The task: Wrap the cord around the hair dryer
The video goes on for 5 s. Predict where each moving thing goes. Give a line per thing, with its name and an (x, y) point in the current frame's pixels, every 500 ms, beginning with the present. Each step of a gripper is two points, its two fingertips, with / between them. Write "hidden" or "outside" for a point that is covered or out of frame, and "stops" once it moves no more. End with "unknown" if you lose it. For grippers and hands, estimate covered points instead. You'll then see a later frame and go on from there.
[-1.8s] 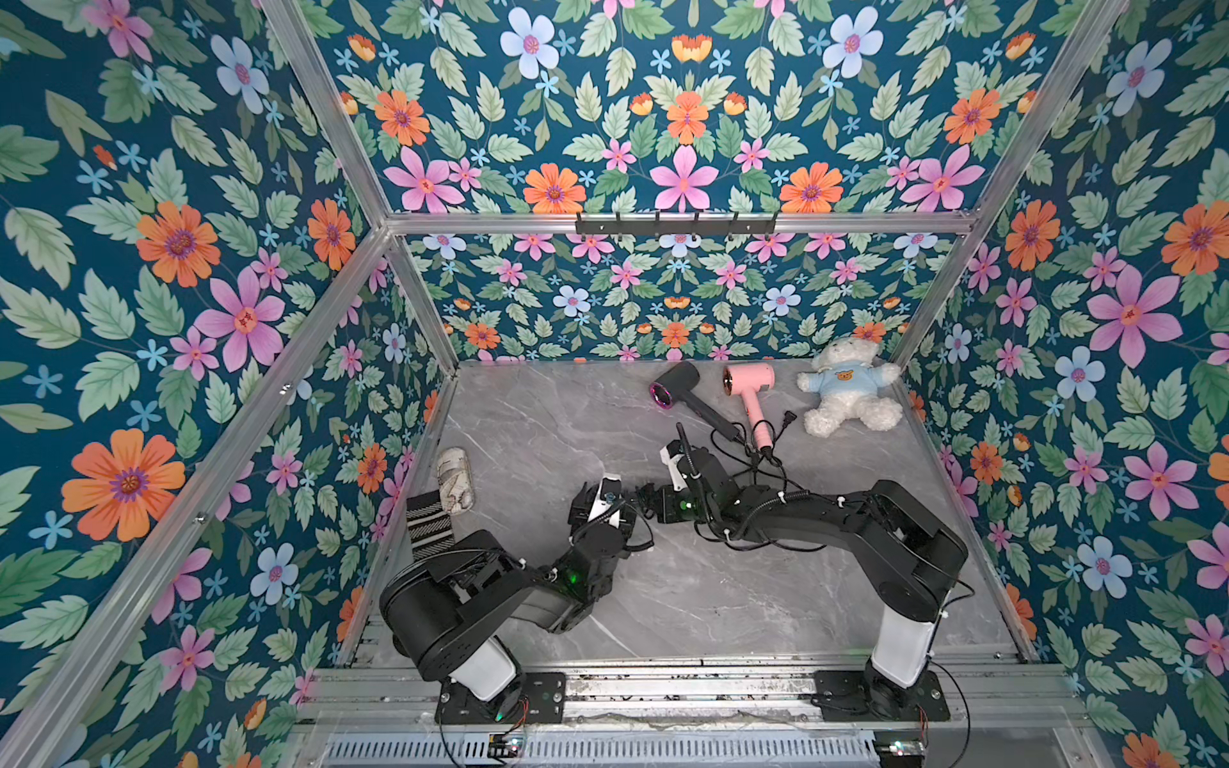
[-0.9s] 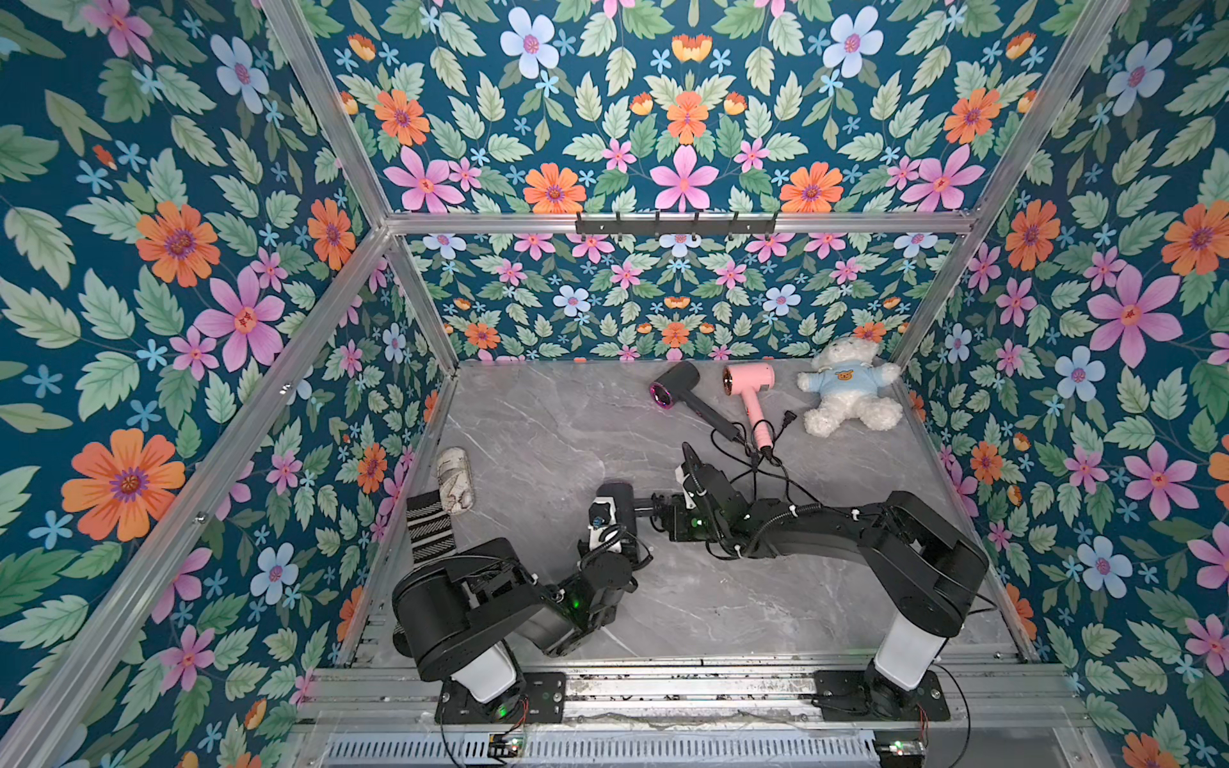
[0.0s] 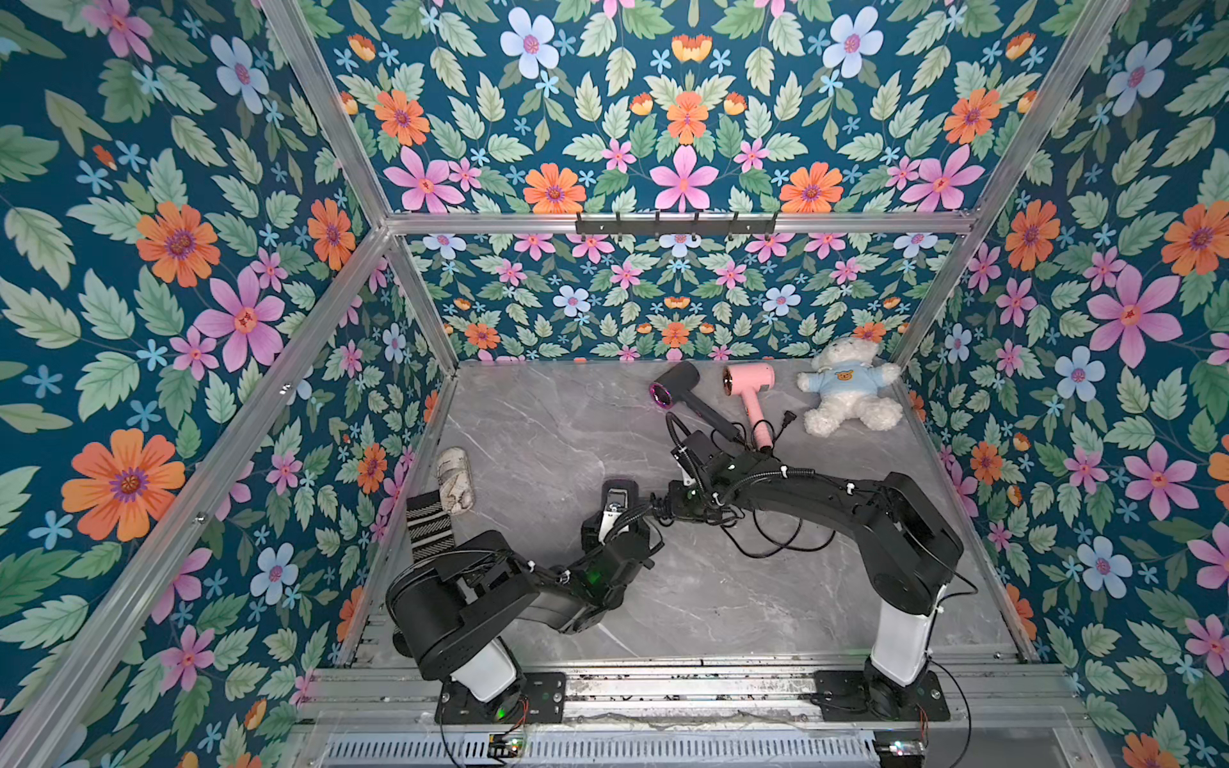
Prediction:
black hair dryer: (636, 507) (624, 492) (613, 474) (610, 461) (606, 451) (603, 443) stops
grey hair dryer with magenta ring: (689, 396) (689, 396) (689, 396) (689, 396) (689, 396) (689, 396) (689, 396) (689, 396) (689, 396) (690, 399) (675, 428)
robot's left gripper: (599, 515)/(637, 518) (582, 503)/(621, 504) (570, 488)/(607, 486) (565, 478)/(600, 475) (558, 473)/(592, 469) (554, 461)/(591, 457) (561, 457)/(604, 456) (550, 457)/(597, 458) (543, 463)/(591, 463) (545, 460)/(594, 459) (574, 404)/(623, 410)
robot's right gripper: (672, 514)/(675, 514) (656, 495)/(659, 496) (657, 473)/(677, 478) (704, 491)/(721, 494) (708, 515)/(724, 516) (727, 477)/(746, 478) (717, 425)/(738, 417) (714, 423)/(733, 414) (710, 434)/(724, 427) (719, 435)/(727, 431) (730, 444)/(739, 436)

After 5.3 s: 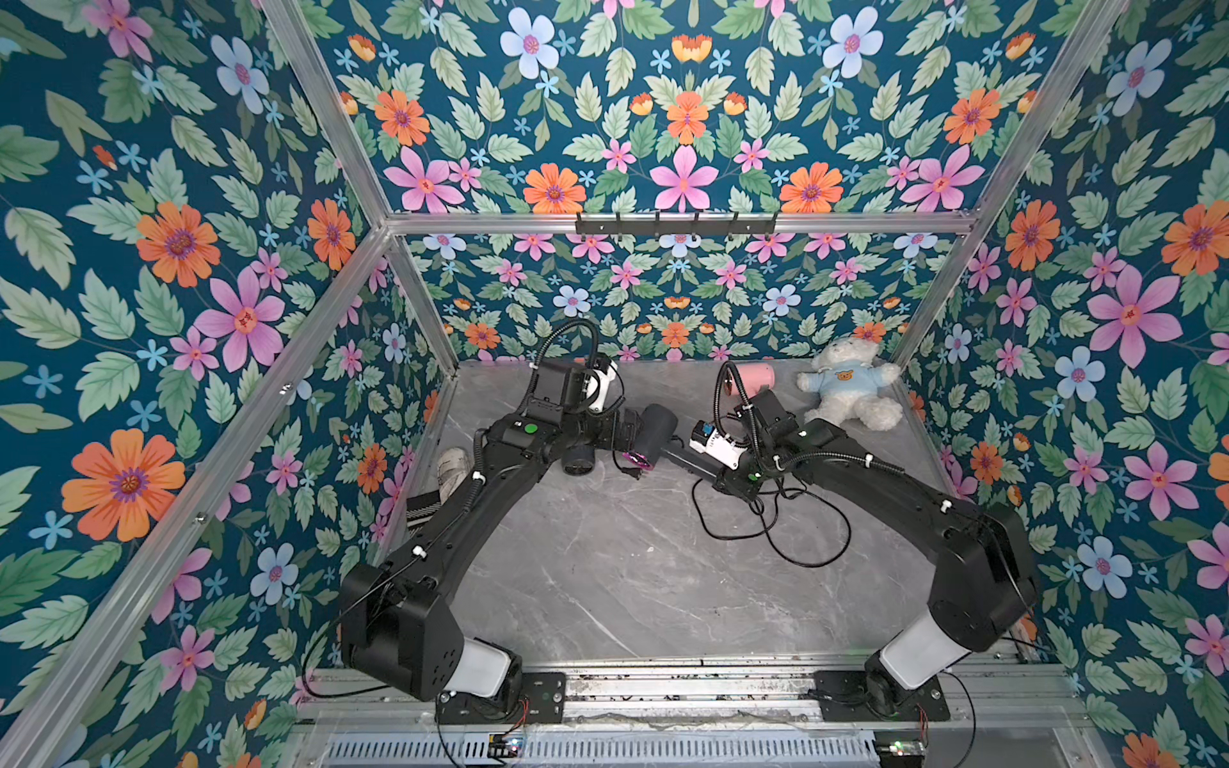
grey hair dryer with magenta ring: (666, 445) (643, 459) (641, 467) (615, 454) (593, 441) (592, 441) (592, 440) (592, 431) (593, 420) (593, 409) (592, 398)
black power cord: (797, 520) (793, 526) (791, 528) (761, 511) (735, 497) (735, 496) (735, 496) (736, 493) (737, 489) (737, 486) (739, 477)
robot's left gripper: (600, 413)/(644, 423) (618, 436)/(657, 449) (621, 450)/(649, 457) (581, 437)/(612, 435) (556, 435)/(586, 426) (559, 436)/(588, 426) (561, 435)/(590, 425) (565, 431)/(593, 421) (568, 423)/(595, 414) (561, 399)/(590, 391) (564, 387)/(593, 379)
robot's right gripper: (715, 486)/(722, 474) (695, 494)/(700, 478) (696, 499)/(701, 483) (732, 459)/(751, 438) (742, 482)/(756, 475) (725, 496)/(739, 489) (734, 478)/(750, 469) (730, 483)/(746, 472) (719, 477)/(733, 465) (742, 479)/(757, 465) (739, 473)/(755, 460)

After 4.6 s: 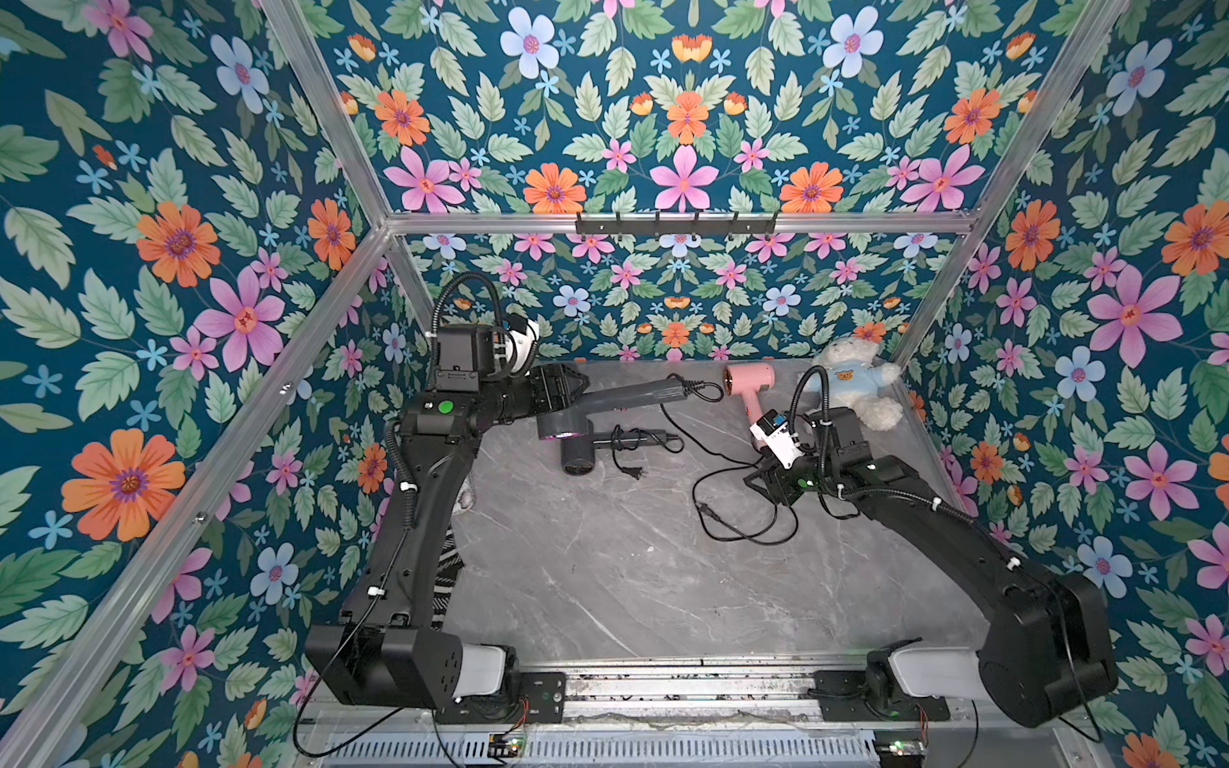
grey hair dryer with magenta ring: (590, 399) (592, 398) (593, 402) (598, 410) (601, 434) (602, 455) (610, 477) (599, 439) (565, 419) (589, 438) (614, 478)
black power cord: (739, 480) (739, 476) (736, 478) (731, 475) (725, 449) (722, 409) (721, 409) (725, 424) (714, 454) (721, 462) (727, 456)
robot's left gripper: (559, 389)/(589, 381) (565, 387)/(594, 379) (566, 390)/(594, 381) (536, 404)/(566, 387) (546, 420)/(583, 420) (539, 434)/(577, 441) (562, 442)/(598, 452) (564, 414)/(593, 414) (522, 419)/(550, 401) (519, 431)/(556, 420) (575, 449)/(610, 459)
robot's right gripper: (745, 481)/(761, 467) (737, 467)/(754, 455) (743, 458)/(743, 457) (725, 483)/(727, 482) (732, 403)/(733, 402) (737, 333)/(738, 332) (748, 334)/(750, 333) (748, 405)/(749, 404) (725, 469)/(726, 467) (719, 447)/(720, 445) (728, 392)/(729, 391)

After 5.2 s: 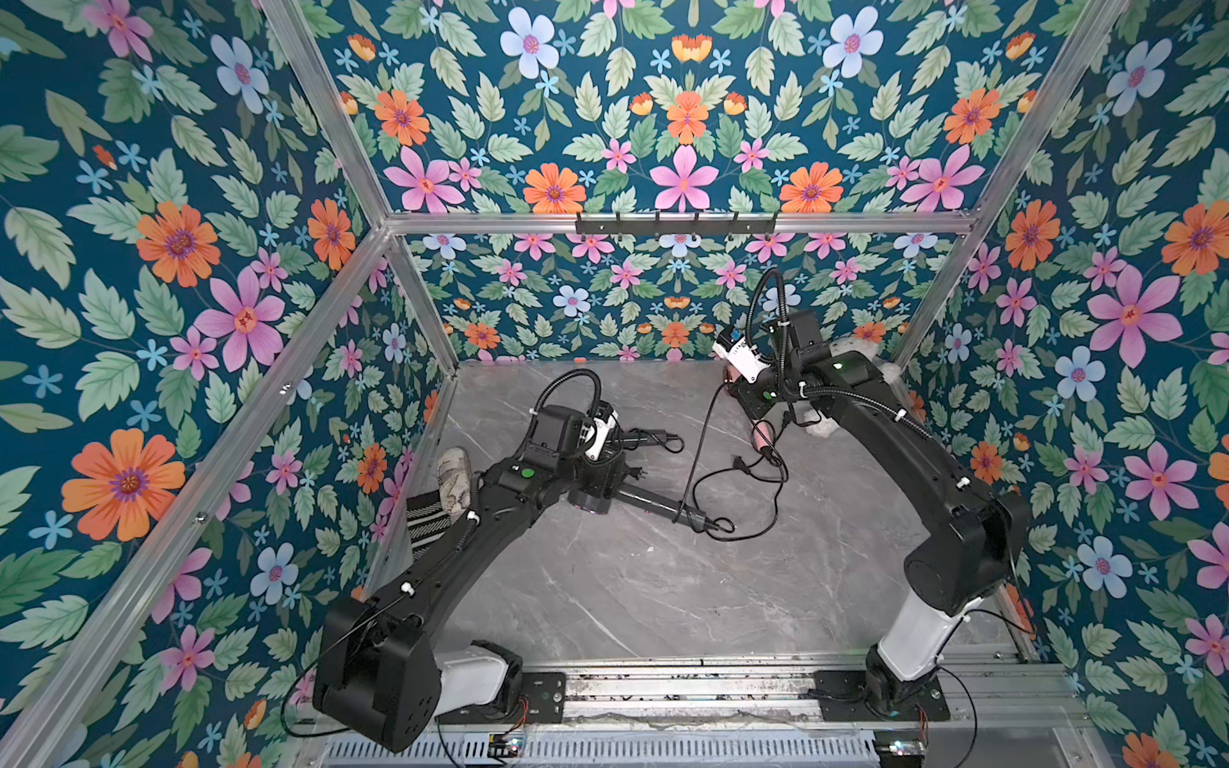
grey hair dryer with magenta ring: (624, 493) (634, 480) (630, 426) (630, 427) (630, 428) (639, 442) (657, 493) (649, 449) (663, 417) (671, 407) (657, 407)
black power cord: (730, 453) (730, 465) (726, 457) (727, 453) (729, 448) (739, 449) (739, 484) (737, 467) (739, 448) (750, 435) (743, 437)
robot's left gripper: (596, 457)/(628, 471) (609, 438)/(633, 451) (598, 423)/(615, 411) (539, 450)/(568, 429) (555, 443)/(589, 428) (597, 420)/(634, 424) (633, 453)/(662, 472) (621, 420)/(647, 427) (636, 404)/(671, 407) (632, 383)/(670, 383) (610, 386)/(649, 383)
robot's right gripper: (731, 390)/(732, 389) (719, 433)/(720, 432) (704, 459)/(705, 459) (690, 472)/(691, 471) (697, 439)/(698, 438) (720, 418)/(721, 416) (732, 444)/(733, 443) (714, 434)/(715, 433) (709, 442)/(711, 440) (713, 453)/(720, 446) (722, 475)/(730, 468)

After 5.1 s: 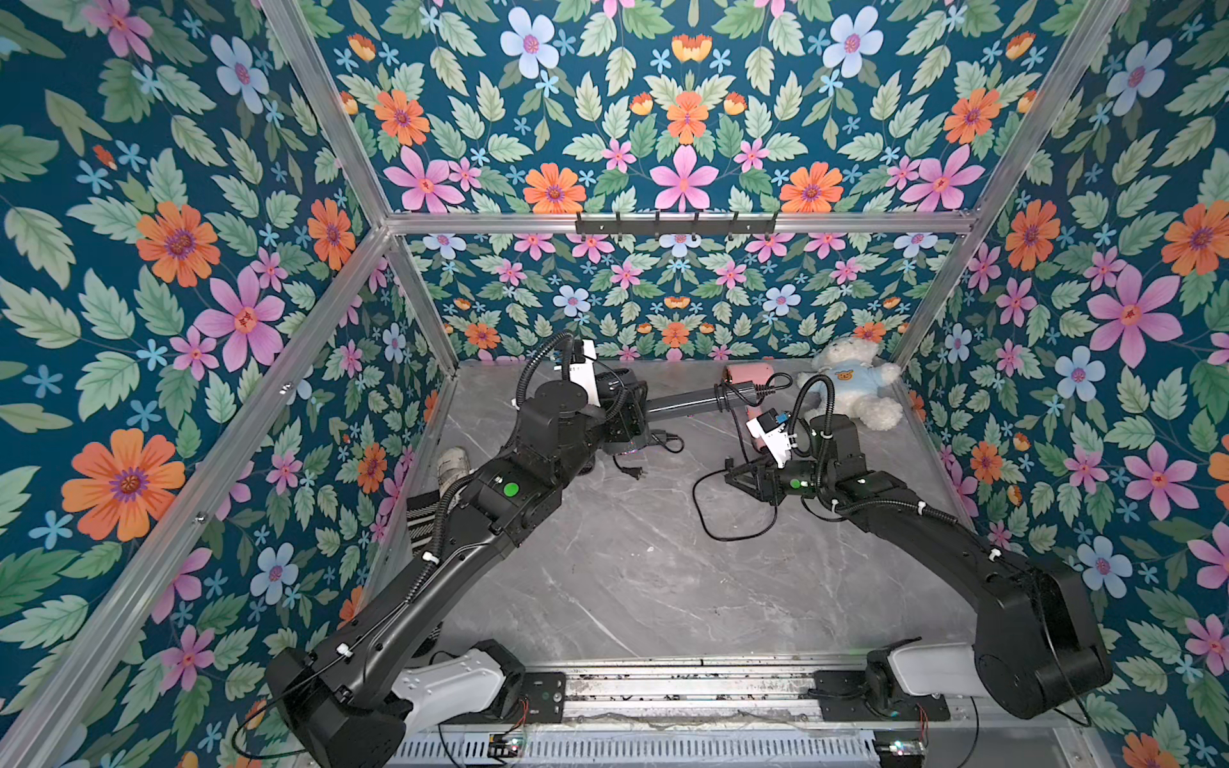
grey hair dryer with magenta ring: (655, 407) (627, 421) (597, 432) (618, 442) (641, 463) (656, 483) (649, 471) (644, 465) (655, 474) (664, 487) (657, 499)
black power cord: (741, 438) (720, 446) (680, 457) (706, 450) (730, 462) (743, 483) (750, 467) (756, 456) (750, 462) (745, 472) (743, 484)
robot's left gripper: (606, 388)/(645, 384) (577, 414)/(612, 400) (535, 448)/(569, 427) (552, 437)/(589, 426) (597, 440)/(634, 449) (631, 452)/(660, 472) (607, 443)/(641, 456) (606, 442)/(640, 456) (631, 474)/(659, 495) (633, 467)/(662, 484) (627, 494)/(655, 511)
robot's right gripper: (725, 477)/(731, 473) (714, 499)/(715, 499) (687, 513)/(688, 513) (688, 447)/(688, 447) (704, 418)/(704, 417) (726, 427)/(726, 426) (742, 412)/(743, 411) (759, 412)/(760, 411) (722, 427)/(722, 426) (725, 454)/(726, 453) (725, 482)/(725, 482)

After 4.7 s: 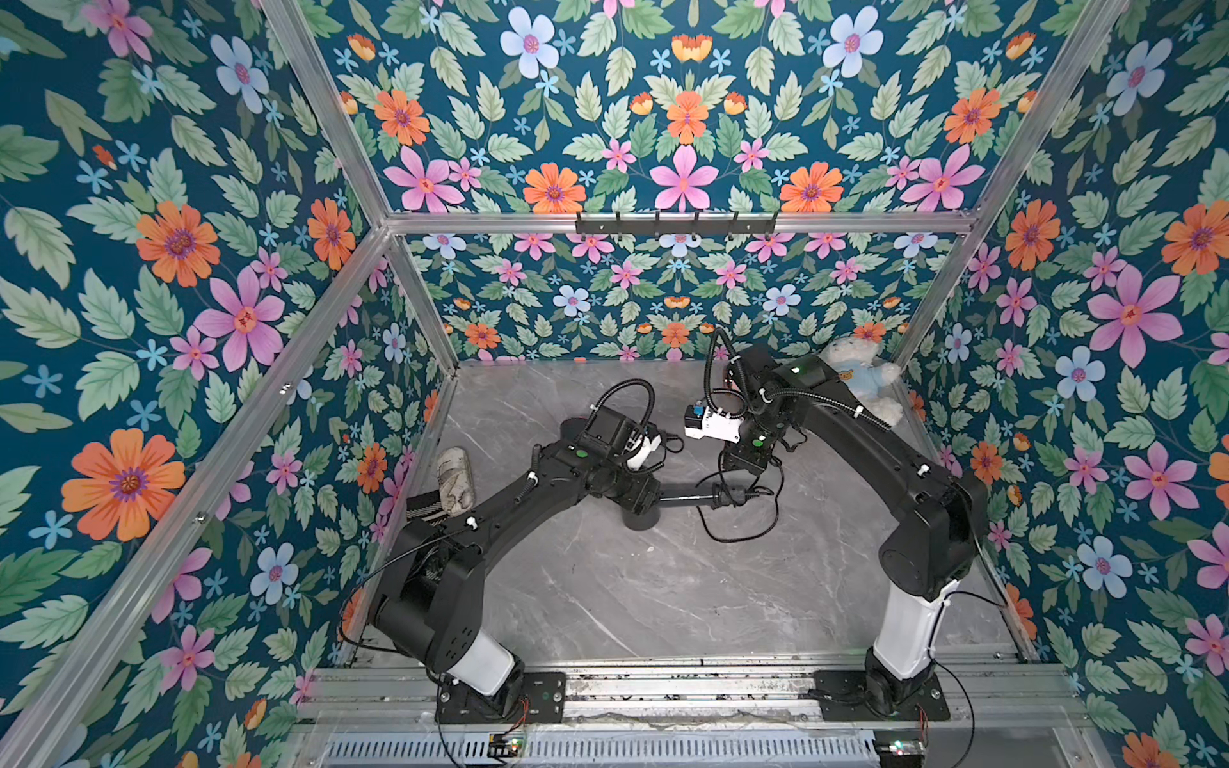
grey hair dryer with magenta ring: (663, 499) (653, 498) (644, 494) (639, 473) (633, 449) (632, 453) (629, 459) (623, 467) (628, 489) (642, 522) (645, 525)
black power cord: (745, 484) (741, 484) (742, 478) (744, 471) (739, 476) (729, 492) (721, 489) (727, 469) (735, 482) (735, 523) (733, 540)
robot's left gripper: (631, 483)/(659, 500) (618, 493)/(649, 507) (612, 488)/(646, 497) (605, 461)/(639, 474) (598, 449)/(634, 454) (598, 449)/(627, 444) (589, 452)/(623, 448) (579, 457)/(615, 464) (595, 488)/(626, 509) (605, 505)/(630, 530) (614, 504)/(637, 529)
robot's right gripper: (727, 469)/(727, 468) (727, 495)/(727, 494) (727, 508)/(727, 507) (746, 471)/(746, 470) (728, 487)/(729, 486) (727, 506)/(727, 505) (698, 484)/(699, 483) (719, 449)/(719, 448) (729, 450)/(729, 449) (722, 510)/(722, 510) (715, 524)/(716, 523)

